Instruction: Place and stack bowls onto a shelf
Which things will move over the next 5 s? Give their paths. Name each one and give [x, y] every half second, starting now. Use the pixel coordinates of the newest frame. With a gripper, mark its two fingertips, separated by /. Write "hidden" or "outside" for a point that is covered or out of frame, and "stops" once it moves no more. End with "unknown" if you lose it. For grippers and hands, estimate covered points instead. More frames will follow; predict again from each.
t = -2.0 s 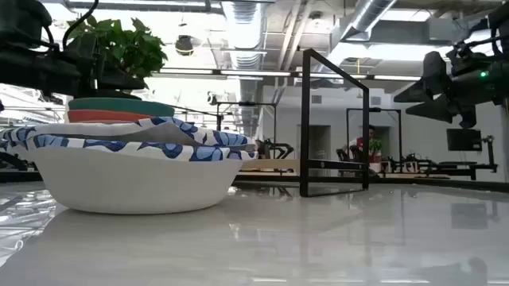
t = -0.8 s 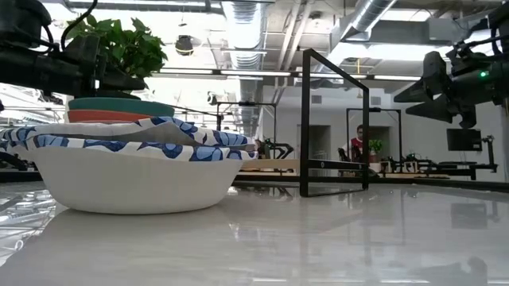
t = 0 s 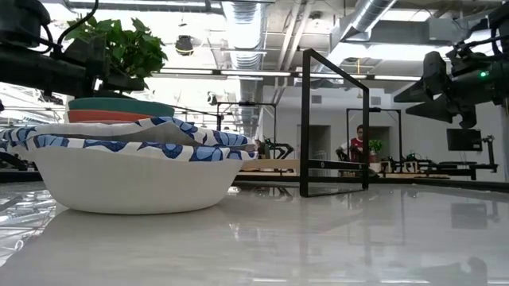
robot's left gripper: [138, 101]/[143, 90] [139, 94]/[144, 81] [140, 94]/[144, 79] [141, 32]/[140, 11] [153, 78]/[157, 72] [163, 120]/[163, 119] [150, 105]/[152, 104] [96, 107]/[104, 108] [106, 109]/[115, 106] [109, 112]/[118, 109] [109, 113]/[118, 109]

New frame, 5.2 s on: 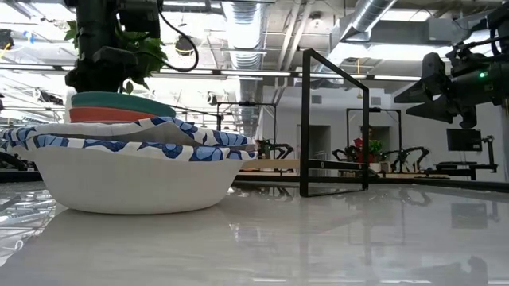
teal bowl: [122, 122] [122, 122] [122, 122] [140, 106] [158, 89] [189, 76] [212, 119] [213, 139] [205, 133] [197, 123] [196, 122]
robot's left gripper: [101, 121]/[109, 118] [106, 121]/[113, 118] [109, 120]/[110, 120] [110, 118]/[110, 118] [137, 87]/[137, 87] [172, 75]/[172, 75] [196, 113]/[196, 113] [193, 125]/[193, 125] [198, 109]/[198, 109] [203, 92]/[203, 92] [208, 111]/[208, 111]

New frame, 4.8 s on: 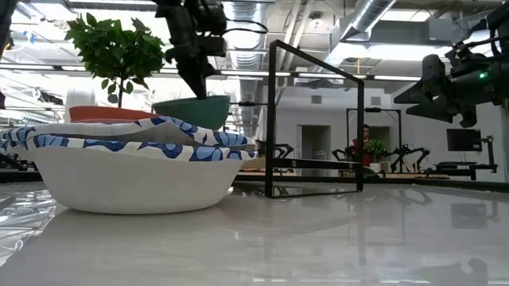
teal bowl: [192, 117] [202, 129] [200, 132] [198, 135] [199, 138] [198, 141] hidden hidden hidden hidden hidden
robot's left gripper: [205, 102]/[205, 102] [218, 113]/[218, 113] [213, 117]/[213, 117] [215, 117]/[215, 117] [215, 119]/[215, 119] [210, 126]/[210, 126] [216, 122]/[210, 124] [222, 88]/[217, 88] outside [150, 69]/[148, 63] [121, 88]/[128, 84]
robot's right gripper: [396, 102]/[407, 113] [396, 102]/[407, 113] [396, 102]/[407, 113] [396, 102]/[407, 113] [396, 102]/[407, 113] [394, 108]/[407, 118] [393, 115]/[406, 123] [389, 72]/[401, 81] [392, 34]/[401, 45] [389, 51]/[399, 62] [389, 48]/[399, 60]

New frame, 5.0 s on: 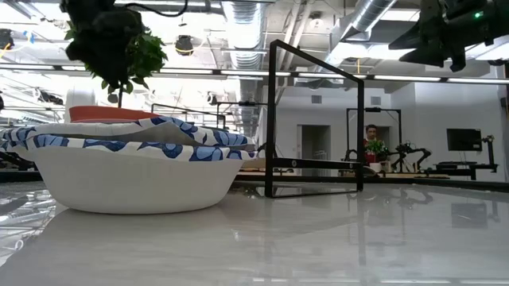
orange bowl: [120, 135] [120, 135] [120, 135] [118, 134] [112, 133] [110, 132] [139, 107] [188, 78] [204, 86] [202, 109] [200, 115]
robot's left gripper: [121, 88]/[128, 84] [114, 103]/[121, 102] [110, 109]/[116, 109] [90, 129]/[95, 131] [96, 131]/[99, 131] [100, 128]/[100, 128] [136, 96]/[136, 96] [174, 77]/[174, 77] [182, 98]/[182, 98] [184, 107]/[184, 107] [180, 108]/[180, 108]
robot's right gripper: [389, 48]/[399, 60] [389, 51]/[399, 63] [389, 51]/[399, 63] [389, 51]/[399, 63] [389, 52]/[399, 63] [389, 52]/[399, 63] [390, 57]/[400, 67] stops

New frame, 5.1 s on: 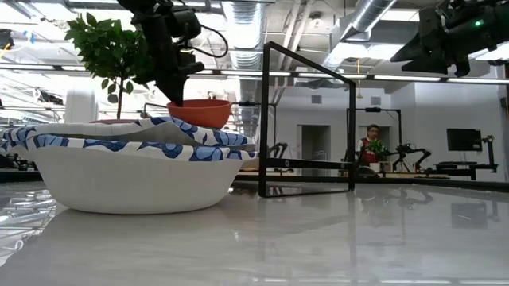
orange bowl: [200, 115] [194, 118] [189, 122] [188, 122] [188, 124] [188, 127] stops
robot's left gripper: [180, 108]/[180, 108] [177, 108]/[178, 108] [177, 107]/[182, 107] [182, 94]/[183, 94] [174, 111]/[174, 111] [188, 105]/[188, 105] [204, 105]/[204, 105] [196, 118]/[196, 118] [185, 99]/[185, 99] [155, 92]/[155, 91] [136, 130]/[138, 129]

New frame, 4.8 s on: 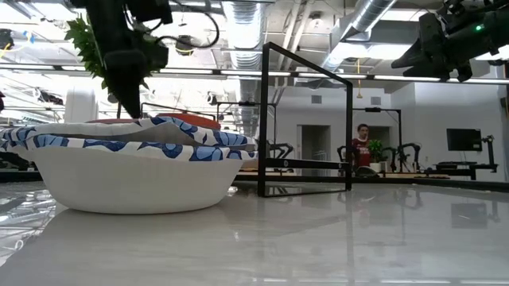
pink bowl: [127, 148] [127, 148] [127, 148] [132, 145] [151, 105] [148, 98] [186, 83] [187, 93] [189, 104] [188, 110] [185, 113]
blue bowl: hidden hidden hidden hidden [152, 119] [128, 145] hidden hidden hidden hidden hidden
robot's left gripper: [138, 119]/[139, 118] [127, 142]/[129, 142] [127, 143]/[127, 143] [134, 135]/[134, 135] [145, 111]/[145, 111] [142, 101]/[142, 101] [172, 86]/[172, 86] [173, 88]/[173, 88] [170, 100]/[170, 100] [167, 101]/[169, 101] [172, 97]/[180, 94]

